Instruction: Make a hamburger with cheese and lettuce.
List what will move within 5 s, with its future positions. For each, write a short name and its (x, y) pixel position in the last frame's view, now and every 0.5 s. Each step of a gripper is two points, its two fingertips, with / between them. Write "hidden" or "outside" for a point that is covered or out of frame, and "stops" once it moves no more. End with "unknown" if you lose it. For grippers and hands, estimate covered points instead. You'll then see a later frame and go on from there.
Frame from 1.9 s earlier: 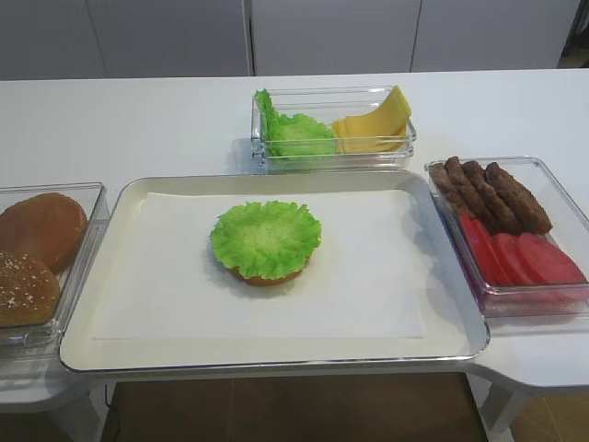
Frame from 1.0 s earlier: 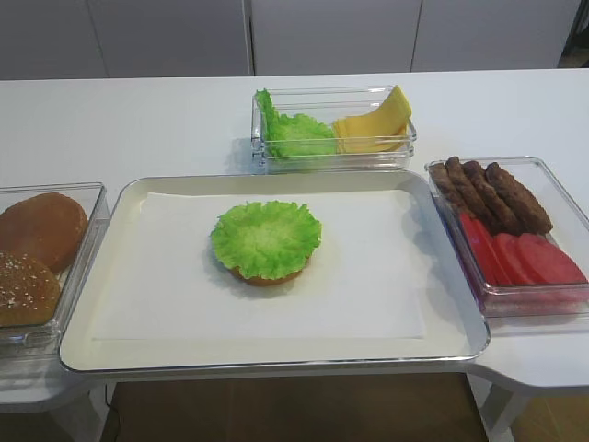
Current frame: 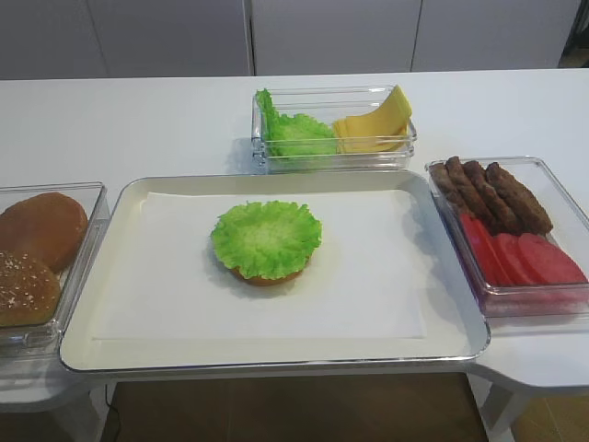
robot's right gripper: outside outside outside (499, 133)/(565, 139) (440, 204)/(491, 196) (444, 226)/(480, 219) (447, 233)/(477, 226) (454, 230)/(472, 225) (454, 227)/(475, 221) (452, 225)/(476, 218) (445, 225)/(468, 218)

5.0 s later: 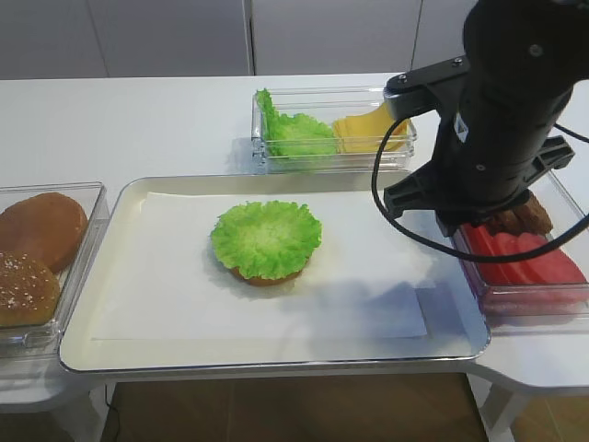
red tomato slice: (483, 253) (483, 253) (483, 253) (483, 253) (482, 249) (479, 242) (448, 211) (413, 176) (372, 160) (320, 181) (303, 187)
robot's right gripper: (444, 226)/(468, 218) (446, 223)/(469, 216) (445, 226)/(468, 218) (454, 222)/(462, 219) (456, 220)/(462, 218) (459, 212)/(465, 210) (470, 170)/(477, 169) (444, 92)/(451, 90) (335, 126)/(341, 124) (291, 151)/(296, 148) (280, 153)/(285, 150)

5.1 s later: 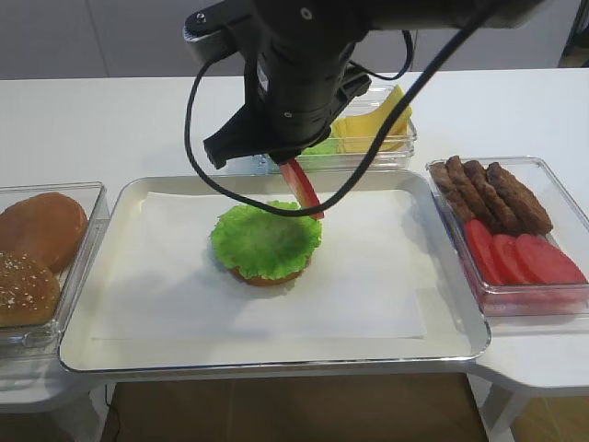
red tomato slice: (301, 187) (296, 201) (294, 204) (294, 206) (292, 210) (289, 213) (286, 216) (282, 221) (277, 228) (273, 235) (271, 237)
robot's right gripper: (279, 156)/(284, 153) (275, 169)/(280, 166) (272, 172)/(277, 170) (268, 177)/(279, 171) (261, 183)/(279, 173) (257, 187)/(277, 177) (252, 192)/(276, 181) (243, 210)/(275, 195) (237, 213)/(279, 194) (264, 183)/(308, 166) (407, 102)/(449, 98)

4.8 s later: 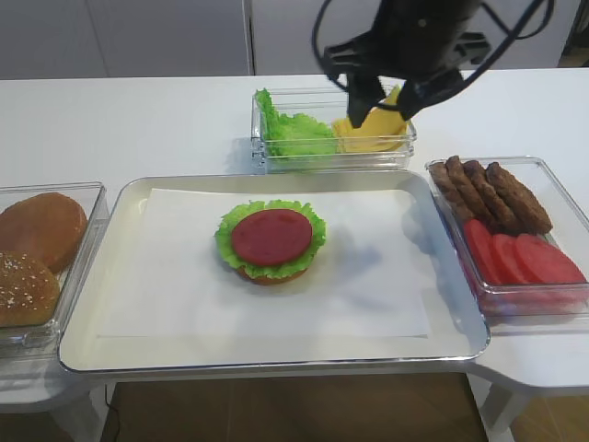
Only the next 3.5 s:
robot's right gripper: (355, 119)/(398, 113) (509, 73)/(556, 73) (585, 123)/outside outside outside outside outside outside

